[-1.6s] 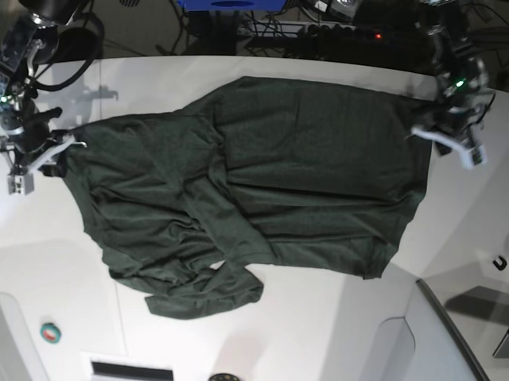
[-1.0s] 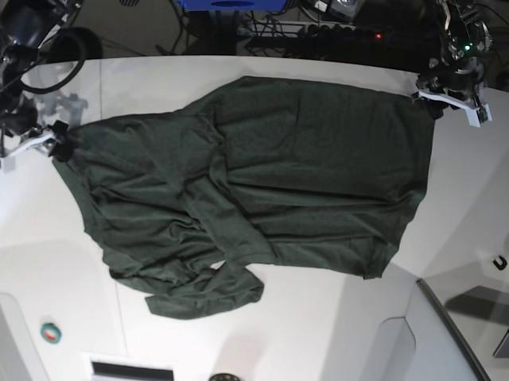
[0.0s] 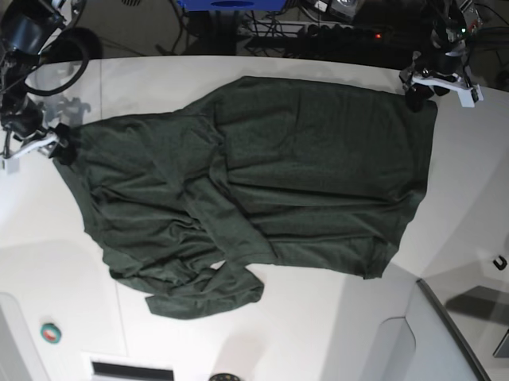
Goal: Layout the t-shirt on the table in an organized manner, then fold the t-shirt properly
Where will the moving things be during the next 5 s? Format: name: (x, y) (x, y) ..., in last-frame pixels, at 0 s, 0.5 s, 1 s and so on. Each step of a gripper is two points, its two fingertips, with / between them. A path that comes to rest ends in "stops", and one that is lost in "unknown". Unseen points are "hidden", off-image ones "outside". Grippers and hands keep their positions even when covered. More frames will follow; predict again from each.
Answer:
dark green long-sleeved t-shirt: (245, 187) (245, 187) (244, 186) (239, 181) (234, 175) (232, 170) (233, 166) (233, 166) (233, 164) (232, 160) (232, 158)
robot's left gripper: (436, 95)/(413, 108) (432, 113)/(412, 130) (415, 118)/(414, 118) (426, 108)/(425, 108) (437, 111)/(436, 111) (434, 97)/(433, 97) (422, 96)/(421, 96) (423, 96)/(422, 97) (430, 93)/(429, 94) (436, 90)/(435, 90) (435, 89)/(434, 89)
robot's right gripper: (73, 164)/(57, 155) (73, 162)/(58, 153) (74, 163)/(59, 153) (69, 145)/(68, 145) (41, 125)/(39, 125) (51, 119)/(49, 118) (63, 104)/(46, 97) (86, 99)/(68, 93) (85, 79)/(83, 78) (66, 82)/(64, 82) (78, 89)/(51, 86)

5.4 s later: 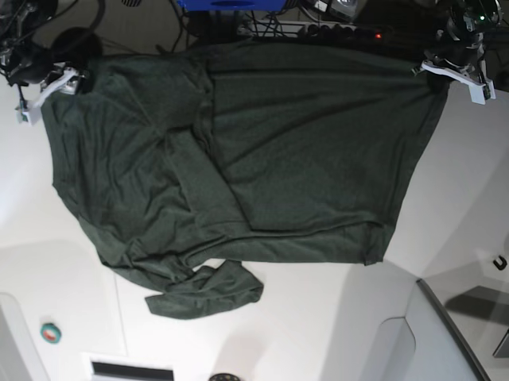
robot's left gripper: (435, 89)/(434, 89) (435, 89)/(434, 89) (432, 83)/(431, 83) (432, 81)/(431, 81) (432, 81)/(431, 81) (431, 81)/(430, 81) (431, 85)/(430, 86) (430, 82)/(429, 82) (435, 76)/(434, 76) (436, 72)/(435, 73) (453, 81)/(452, 81)
robot's right gripper: (91, 94)/(64, 89) (73, 96)/(45, 90) (71, 92)/(45, 84) (85, 87)/(59, 80) (96, 89)/(69, 84) (106, 89)/(78, 84) (79, 85)/(78, 85) (76, 82)/(75, 82) (73, 70)/(72, 70) (73, 70)/(72, 70) (74, 97)/(73, 97)

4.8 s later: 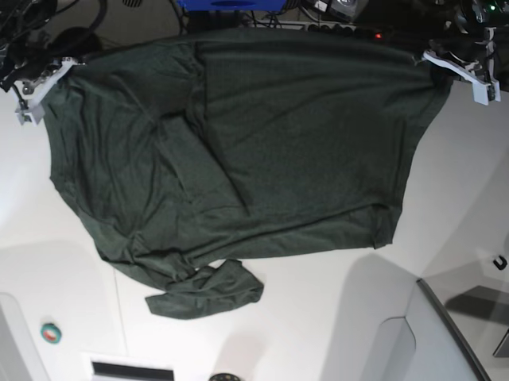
dark green long-sleeved t-shirt: (233, 150) (232, 167) (232, 169) (231, 172) (229, 174) stops
robot's left gripper: (439, 82)/(438, 82) (438, 87)/(438, 87) (439, 92)/(438, 92) (440, 114)/(439, 114) (430, 115)/(430, 116) (431, 115)/(430, 116) (435, 119)/(434, 119) (434, 113)/(434, 114) (434, 111)/(433, 111) (427, 114)/(426, 115) (427, 123)/(427, 123)
robot's right gripper: (72, 79)/(71, 79) (88, 107)/(88, 107) (84, 117)/(84, 117) (91, 138)/(90, 137) (79, 139)/(63, 133) (106, 122)/(101, 124) (119, 106)/(119, 106) (120, 108)/(119, 108) (124, 117)/(124, 117) (132, 129)/(132, 129) (132, 130)/(131, 130)

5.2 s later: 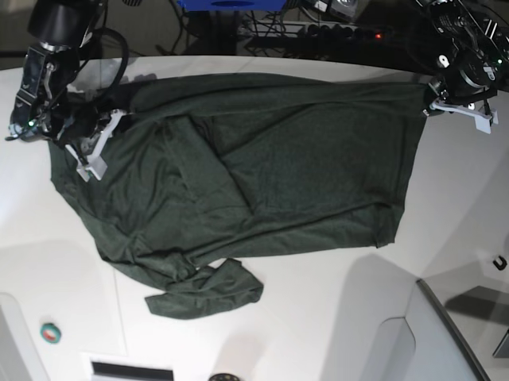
robot's left gripper: (430, 107)/(429, 108) (420, 126)/(419, 126) (414, 153)/(399, 180) (480, 108)/(463, 124) (476, 56)/(476, 56) (477, 57)/(477, 57) (475, 58)/(474, 58) (470, 58)/(470, 58) stops
robot's right gripper: (132, 130)/(131, 130) (132, 130)/(131, 130) (128, 130)/(128, 130) (161, 151)/(160, 152) (326, 98)/(321, 105) (313, 89)/(296, 118) (270, 115)/(257, 134) (269, 104)/(256, 123) (268, 106)/(265, 110) (268, 108)/(267, 110) (253, 128)/(247, 135)

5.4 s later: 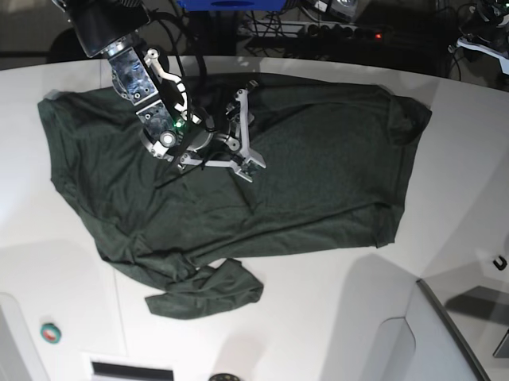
robot's left gripper: (470, 58)/(470, 58) (470, 57)/(470, 57) (470, 57)/(470, 57) (471, 57)/(470, 57) (471, 57)/(471, 57) (471, 57)/(471, 57) (472, 58)/(472, 58) (470, 59)/(470, 59) (441, 79)/(432, 84) (426, 99)/(401, 111) (424, 105)/(400, 118)
robot's right gripper: (256, 122)/(244, 135) (261, 108)/(250, 120) (264, 103)/(255, 114) (264, 103)/(255, 113) (262, 110)/(261, 110) (264, 115)/(263, 116) (238, 144)/(238, 145) (259, 148)/(245, 161) (256, 119)/(244, 132) (220, 122)/(207, 133) (221, 122)/(208, 134)

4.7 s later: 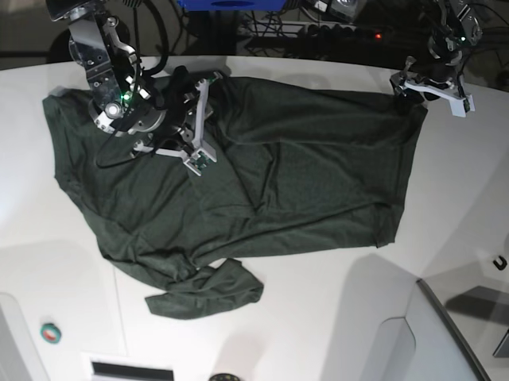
dark green long-sleeved t-shirt: (227, 173) (227, 173) (227, 173) (227, 173) (228, 171) (229, 170) (230, 169) (233, 167) stops
robot's left gripper: (425, 98)/(401, 111) (423, 107)/(402, 118) (432, 106)/(417, 116) (425, 108)/(420, 112) (422, 107)/(421, 107) (431, 103)/(430, 104) (443, 108)/(442, 109) (444, 106)/(443, 106) (444, 106)/(443, 106) (444, 106)/(443, 106) (448, 104)/(447, 104)
robot's right gripper: (221, 122)/(208, 134) (221, 122)/(208, 134) (221, 122)/(208, 134) (167, 156)/(150, 160) (67, 118)/(48, 108) (74, 104)/(54, 96) (84, 106)/(66, 97) (85, 104)/(66, 95) (87, 112)/(69, 103) (86, 109)/(76, 103) (69, 117)/(68, 117)

